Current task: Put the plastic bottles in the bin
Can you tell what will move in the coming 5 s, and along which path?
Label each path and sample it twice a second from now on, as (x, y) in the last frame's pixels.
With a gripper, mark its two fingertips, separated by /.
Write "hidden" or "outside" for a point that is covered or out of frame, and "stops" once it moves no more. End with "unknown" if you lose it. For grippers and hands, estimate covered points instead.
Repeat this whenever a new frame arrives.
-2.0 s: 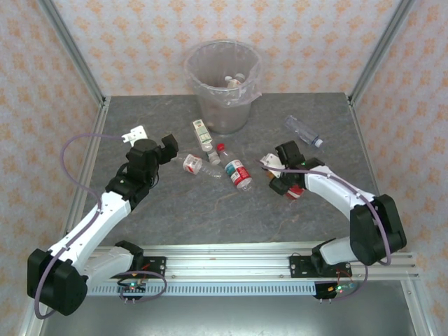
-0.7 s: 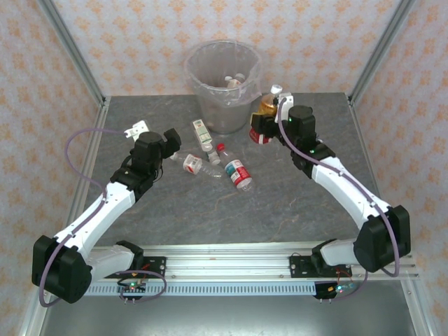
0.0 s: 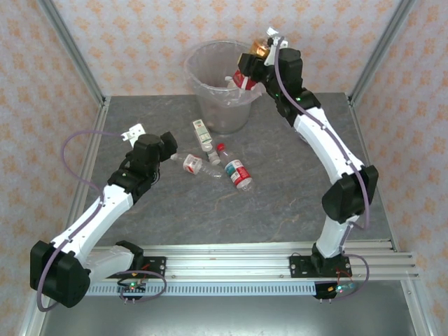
amber tea bottle with red label: (253, 63) (249, 66) (245, 68) (239, 75) (236, 81) stops
robot's left gripper: (142, 149)/(166, 136) (140, 152)/(164, 140) (139, 153)/(163, 141) (136, 156)/(160, 144) (138, 157)/(163, 145) (142, 158)/(165, 146) (151, 166)/(172, 153) (155, 169)/(174, 153) (167, 173)/(184, 155) (175, 173)/(188, 152) (184, 171)/(197, 150)
robot's right gripper: (243, 57)/(258, 59) (235, 42)/(250, 45) (237, 57)/(252, 58) (236, 56)/(255, 56) (235, 59)/(255, 58) (238, 54)/(260, 51) (244, 68)/(271, 64) (256, 112)/(282, 111) (268, 124)/(292, 130) stops

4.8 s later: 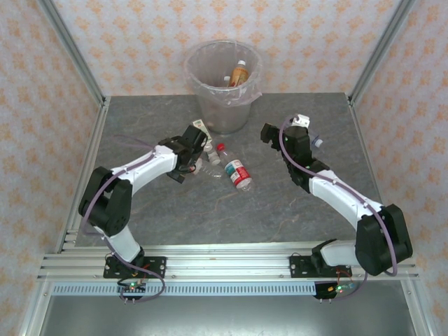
clear bottle with red-white label and white cap: (198, 166) (198, 166) (197, 167) (194, 170) (191, 172) (187, 173) (189, 171) (192, 170) (193, 166) (194, 146) (194, 103)
robot's left gripper: (180, 173)/(193, 152) (188, 171)/(200, 151) (186, 176)/(198, 161) (180, 173)/(195, 163) (176, 167)/(191, 162) (175, 158)/(193, 153) (179, 166)/(197, 161) (180, 168)/(197, 163) (184, 164)/(196, 160) (182, 131)/(195, 127) (179, 83)/(193, 79)

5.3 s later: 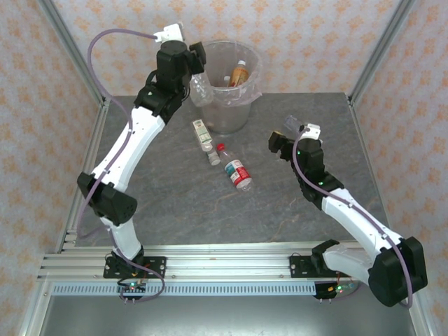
clear bottle with red-white label and white cap: (194, 71) (206, 51) (210, 65) (214, 77) (217, 82) stops
square bottle with white-green label: (205, 141) (205, 141) (205, 141) (205, 141) (205, 141) (205, 141) (205, 141) (205, 141) (205, 141) (202, 144) (193, 152)
robot's left gripper: (178, 50)/(194, 46) (187, 32)/(202, 28) (193, 48)/(207, 45) (188, 57)/(213, 50) (186, 51)/(214, 44) (179, 81)/(205, 74) (171, 123)/(194, 111) (181, 145)/(203, 136) (192, 147)/(213, 139) (191, 146)/(209, 140) (187, 155)/(201, 151)
robot's right gripper: (277, 133)/(302, 139) (282, 140)/(306, 146) (284, 141)/(308, 147) (285, 141)/(309, 147) (283, 144)/(307, 150) (274, 149)/(298, 154) (270, 148)/(292, 154) (271, 144)/(292, 151) stops

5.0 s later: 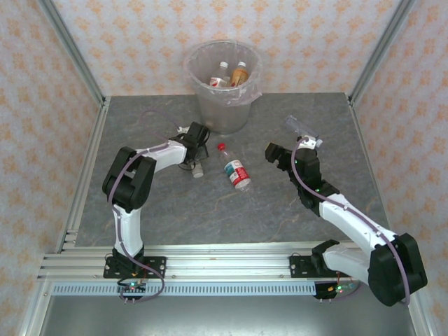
square bottle with white-green label: (193, 152) (195, 155) (194, 152) (195, 151) (192, 145) (185, 132) (181, 111) (187, 83) (205, 57) (219, 49) (220, 43)
robot's left gripper: (187, 155)/(200, 152) (185, 149)/(206, 144) (186, 150)/(203, 146) (188, 149)/(201, 148) (185, 141)/(198, 139) (174, 127)/(188, 123) (171, 105)/(185, 100) (178, 77)/(192, 72) (198, 48)/(212, 44) (211, 39)/(225, 35) (210, 34)/(225, 32)
robot's right gripper: (273, 145)/(294, 152) (272, 146)/(293, 153) (273, 145)/(295, 152) (273, 146)/(294, 153) (272, 146)/(294, 153) (271, 148)/(293, 155) (269, 148)/(291, 155) (263, 146)/(283, 150) (262, 146)/(282, 149) (262, 146)/(282, 150) (266, 147)/(286, 150)

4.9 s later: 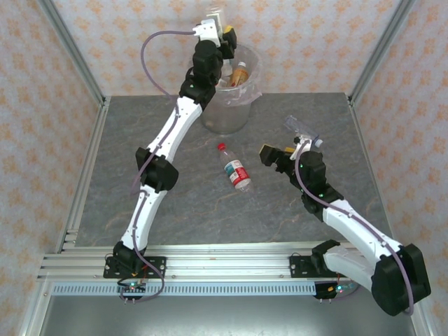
square bottle with white-green label: (221, 41) (213, 54) (208, 67) (207, 73) stops
robot's left gripper: (211, 30)/(225, 28) (199, 49)/(214, 50) (190, 43)/(215, 45) (185, 36)/(213, 35) (184, 51)/(211, 49) (169, 84)/(195, 79) (157, 109)/(183, 103) (151, 115)/(178, 108) (150, 123)/(176, 115) stops
robot's right gripper: (265, 146)/(285, 149) (270, 152)/(290, 155) (271, 154)/(291, 157) (277, 153)/(299, 159) (275, 146)/(298, 152) (283, 135)/(306, 140) (297, 125)/(320, 124) (300, 130)/(320, 123) (298, 132)/(317, 124) (289, 137)/(306, 129) (290, 138)/(303, 132)

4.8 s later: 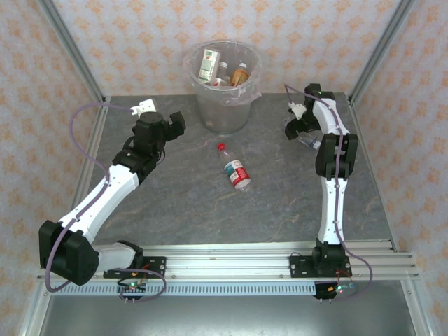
clear bluish unlabelled bottle: (300, 133) (297, 136) (298, 136) (300, 130) (291, 120) (267, 105) (244, 68) (234, 53) (225, 64) (221, 83) (221, 86)
robot's left gripper: (149, 123)/(175, 115) (151, 125)/(177, 116) (152, 125)/(177, 116) (151, 129)/(177, 120) (146, 131)/(171, 122) (146, 137)/(171, 128) (153, 147)/(176, 137) (155, 149)/(178, 139) (155, 149)/(178, 139) (159, 152)/(182, 143) (181, 161)/(204, 155)
robot's right gripper: (290, 137)/(305, 131) (289, 140)/(301, 134) (292, 141)/(300, 137) (292, 133)/(300, 129) (291, 126)/(300, 123) (258, 107)/(267, 103) (235, 65)/(245, 64) (224, 45)/(234, 47) (215, 57)/(229, 59) (215, 65)/(237, 65) (230, 58)/(257, 55)

